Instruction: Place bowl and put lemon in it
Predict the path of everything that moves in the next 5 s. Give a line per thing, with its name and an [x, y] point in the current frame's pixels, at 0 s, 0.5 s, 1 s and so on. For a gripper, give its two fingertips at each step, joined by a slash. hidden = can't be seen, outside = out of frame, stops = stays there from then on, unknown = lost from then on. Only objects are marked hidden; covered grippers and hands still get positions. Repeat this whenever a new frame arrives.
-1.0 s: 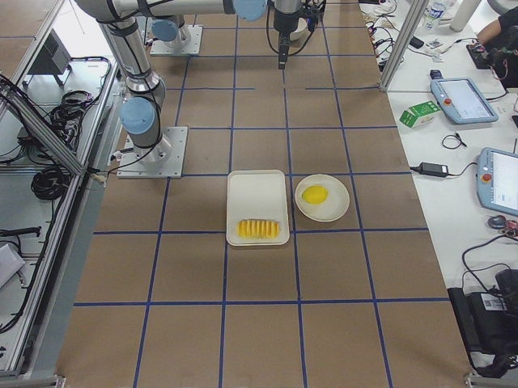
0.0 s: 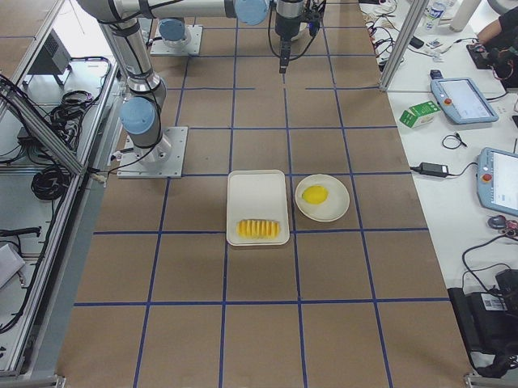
yellow lemon: [315, 195] [315, 195] [315, 195] [315, 195] [314, 196] [313, 197] [312, 183] [310, 163] [305, 130] [298, 94] [294, 81]
white bowl: [292, 28] [292, 28] [292, 28] [293, 30] [294, 32] [295, 35] [294, 49] [291, 68] hidden [287, 78] [287, 78]
left gripper: outside outside [288, 27]/[288, 23] [289, 28]/[289, 24] [292, 29]/[292, 26] [294, 31]/[294, 28] [293, 44]/[293, 41] [291, 60]/[291, 58] [289, 70]/[289, 67] outside outside
right gripper: [282, 73]/[282, 67] [296, 111]/[296, 104] [310, 150]/[310, 141] [317, 176]/[317, 166] [318, 189]/[317, 178] [318, 203]/[317, 191] [317, 192]/[316, 180] [315, 170]/[315, 160] [309, 137]/[309, 126] [300, 100]/[300, 91] [295, 87]/[295, 78]

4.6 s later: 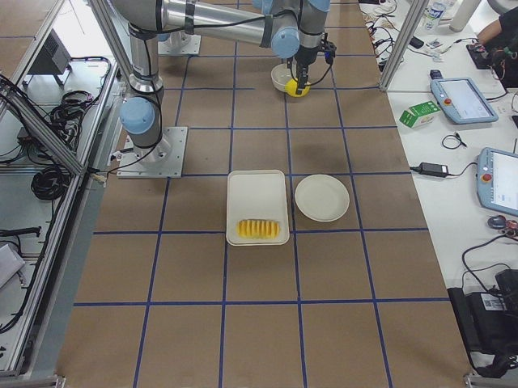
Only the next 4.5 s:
yellow lemon: [297, 88] [294, 79] [291, 71] [287, 69] [284, 75] [285, 77] stops
right gripper: [299, 94]/[299, 85] [295, 85]/[295, 76] [291, 77]/[291, 68] [287, 75]/[287, 67] [284, 80]/[284, 72] [286, 79]/[286, 72] [288, 79]/[288, 71] [287, 77]/[287, 70] [283, 75]/[283, 68] [279, 73]/[279, 66]

